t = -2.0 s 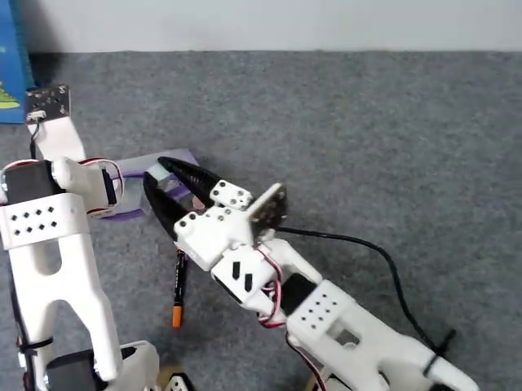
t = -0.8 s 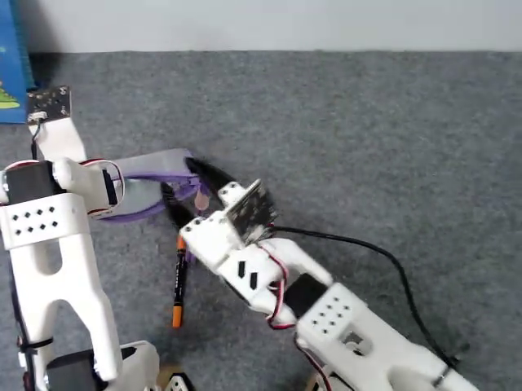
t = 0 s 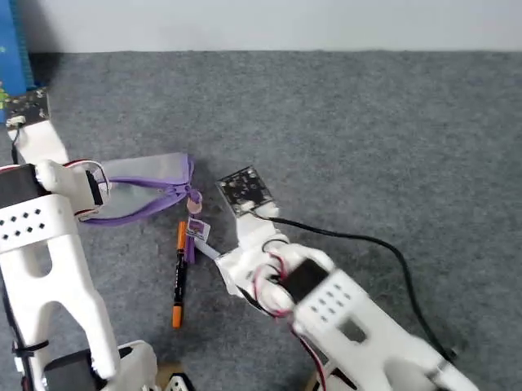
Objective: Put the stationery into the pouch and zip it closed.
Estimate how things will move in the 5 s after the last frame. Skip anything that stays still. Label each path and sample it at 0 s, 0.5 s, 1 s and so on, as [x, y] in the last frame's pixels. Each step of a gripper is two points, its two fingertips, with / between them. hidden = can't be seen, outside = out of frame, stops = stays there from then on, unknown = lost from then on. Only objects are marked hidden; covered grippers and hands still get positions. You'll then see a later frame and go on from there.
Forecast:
cream pen with white cap: [238, 271] [238, 271] [250, 273] [277, 275] hidden [285, 286] [258, 256] [215, 225] [185, 201] [167, 186] [138, 198]
right gripper: [220, 259]/[245, 240] [217, 270]/[237, 253] [230, 263]/[240, 253] [258, 257]/[267, 248] [257, 253]/[266, 245] [257, 257]/[266, 249] [228, 239]/[239, 228] [185, 210]/[199, 197] [158, 185]/[174, 170] [143, 174]/[160, 158] [109, 192]/[124, 175]

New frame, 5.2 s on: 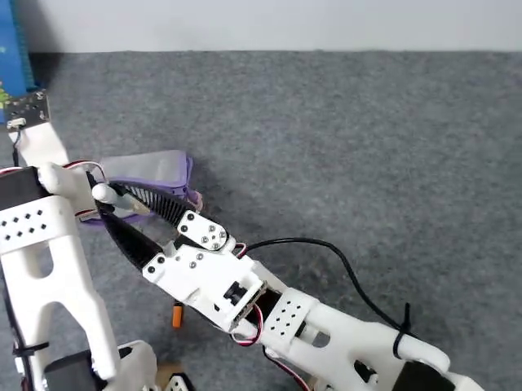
purple mesh zipper pouch: [137, 187] [137, 187] [137, 187] [137, 187] [132, 186] [113, 188] [109, 188] [106, 188] stops
cream pen with white cap: [126, 202] [124, 195] [122, 197] [125, 192] [120, 193] [99, 195] [97, 195] [94, 195] stops
black and orange marker: [179, 275] [179, 275] [179, 275] [179, 275] [179, 275] [179, 275] [185, 272] [191, 270] [212, 266] [240, 266] [258, 268]
left gripper: [84, 200]/[90, 198] [84, 200]/[90, 198] [84, 200]/[90, 198] [84, 200]/[90, 198] [78, 198]/[84, 196] [55, 203]/[61, 200] [53, 204]/[59, 201] stops
right gripper: [95, 200]/[110, 182] [93, 192]/[109, 177] [102, 202]/[114, 185] [114, 191]/[135, 160] [194, 182]/[219, 169] [204, 239]/[229, 222] [196, 244]/[216, 231] [189, 248]/[203, 239] [203, 247]/[213, 242] [237, 241]/[247, 238] [251, 238]/[262, 235]

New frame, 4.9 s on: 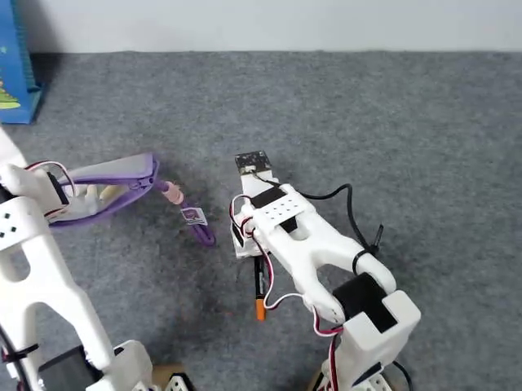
purple mesh zipper pouch: [104, 188] [104, 188] [106, 187] [123, 185] [165, 180] [173, 183] [173, 187] [173, 189] [173, 190] stops
green and white glue stick: hidden hidden hidden hidden [145, 175] [148, 178] [151, 182] [151, 184] [151, 185] [151, 186] [149, 190]
cream pen with white cap: [92, 195] [92, 195] [94, 194] [110, 191] [150, 187] [159, 190] [160, 196] [159, 199] [159, 200] [158, 201] hidden
black and orange marker: [259, 268] [258, 266] [261, 262] [265, 251] [271, 230] [244, 199] [209, 165] [189, 162] [178, 179] [169, 193] [167, 194]
left gripper: [50, 205]/[55, 203] [50, 205]/[55, 203] [52, 203]/[58, 201] [70, 196]/[76, 194] [111, 182]/[117, 182] [120, 184]/[125, 184] [120, 190]/[126, 190] [121, 193]/[126, 193] [121, 193]/[126, 193] [120, 194]/[126, 194] [117, 196]/[123, 195]
right gripper: [251, 239]/[262, 236] [251, 234]/[262, 231] [252, 226]/[262, 222] [254, 213]/[266, 209] [258, 196]/[276, 189] [234, 171]/[256, 162] [202, 144]/[229, 134] [189, 146]/[212, 137] [188, 169]/[202, 161] [182, 190]/[188, 184] [153, 204]/[159, 200]

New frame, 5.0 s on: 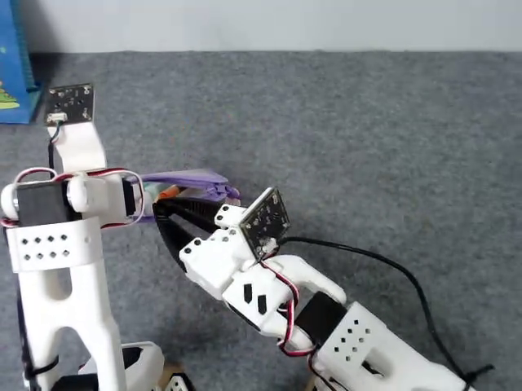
purple mesh zipper pouch: [171, 193] [170, 188] [167, 176] [168, 189] [169, 190] [169, 189] [176, 185] [214, 202] [258, 244] [254, 251] [246, 252]
green and white glue stick: [149, 190] [148, 188] [144, 181] [144, 187] [144, 188] [144, 188] [144, 186] hidden [228, 239] [225, 244] [217, 243]
cream pen with white cap: hidden hidden hidden [152, 200] [152, 201] [152, 201] [152, 199] hidden [284, 238] [277, 252] [266, 258]
black and orange marker: [167, 194] [165, 192] [158, 180] [158, 192] [158, 193] [159, 192] [170, 186] [213, 191] [260, 214] [256, 218] [249, 218]
left gripper: [117, 196]/[123, 195] [117, 196]/[122, 195] [113, 193]/[118, 192] [110, 195]/[116, 195] [110, 195]/[116, 195] [110, 195]/[116, 195] [122, 181]/[128, 181] [174, 153]/[193, 159] [221, 142]/[262, 156] [162, 158]/[208, 165] [124, 172]/[172, 174]
right gripper: [153, 204]/[159, 200] [143, 213]/[149, 208] [162, 196]/[168, 190] [216, 194]/[222, 188] [217, 198]/[226, 190] [219, 193]/[230, 186] [220, 223]/[229, 215] [227, 257]/[234, 250] [262, 264]/[268, 258] [305, 266]/[312, 259] [323, 266]/[332, 259]

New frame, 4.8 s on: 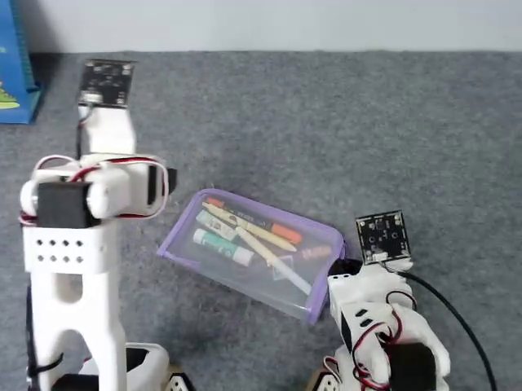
purple mesh zipper pouch: [251, 255] [237, 247] [211, 231] [202, 226] [202, 226] [202, 224] [201, 222] [209, 217] [219, 210] [224, 197] [204, 195]
green and white glue stick: [223, 247] [208, 238] [179, 220] [170, 213] [170, 213] [168, 212] [166, 211] [170, 212] [173, 213] hidden hidden
cream pen with white cap: [273, 261] [256, 253] [225, 237] [214, 231] [214, 231] [213, 230] [212, 227] [217, 221] [220, 213] [217, 204] hidden
black and orange marker: [254, 221] [242, 214] [215, 199] [205, 193] [205, 193] [203, 192] [201, 191] [207, 186] [219, 183] [238, 194] [211, 220]
left gripper: [126, 167]/[176, 170] [120, 180]/[165, 180] [100, 192]/[141, 187] [91, 195]/[130, 189] [91, 197]/[130, 191] [92, 198]/[132, 193] [93, 199]/[133, 194] [95, 199]/[135, 195] [99, 201]/[141, 199] [113, 211]/[157, 216] [120, 217]/[167, 223]
right gripper: [330, 267]/[338, 260] [312, 264]/[321, 258] [273, 257]/[282, 250] [279, 236]/[296, 226] [292, 227]/[312, 219] [290, 224]/[306, 216] [285, 220]/[294, 214] [293, 205]/[304, 199] [298, 186]/[310, 179] [278, 155]/[297, 143] [244, 152]/[263, 134]

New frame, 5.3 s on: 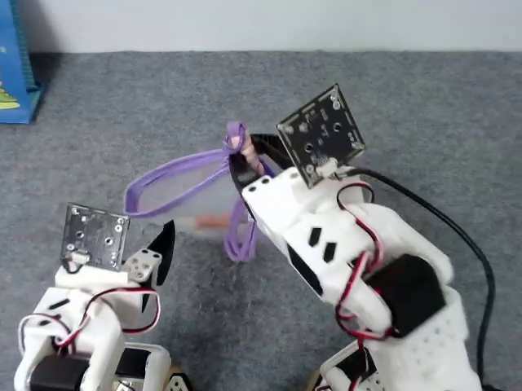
purple mesh zipper pouch: [200, 195] [227, 223] [234, 240] [227, 242] [219, 239] [212, 236] [207, 232] [207, 230] [221, 230] [239, 240] [231, 261]
cream pen with white cap: hidden hidden hidden [207, 229] [204, 226] [200, 223] [200, 215] [202, 209] [201, 211] hidden [231, 239]
black and orange marker: [210, 221] [227, 247] [229, 257] [228, 257] hidden hidden hidden hidden hidden [243, 218] hidden
left gripper: [126, 214]/[173, 219] [143, 199]/[187, 209] [168, 218]/[218, 241] [183, 241]/[239, 280] [185, 237]/[238, 276] [187, 233]/[238, 272] [188, 230]/[235, 263] [189, 230]/[230, 256] [187, 232]/[213, 251] [175, 239]/[203, 253] [164, 248]/[220, 276]
right gripper: [231, 155]/[250, 135] [245, 196]/[262, 179] [249, 230]/[267, 214] [249, 239]/[265, 223] [244, 248]/[260, 229] [240, 256]/[255, 236] [239, 261]/[254, 240] [241, 270]/[254, 249] [239, 283]/[250, 262] [238, 283]/[248, 262] [235, 283]/[245, 261]

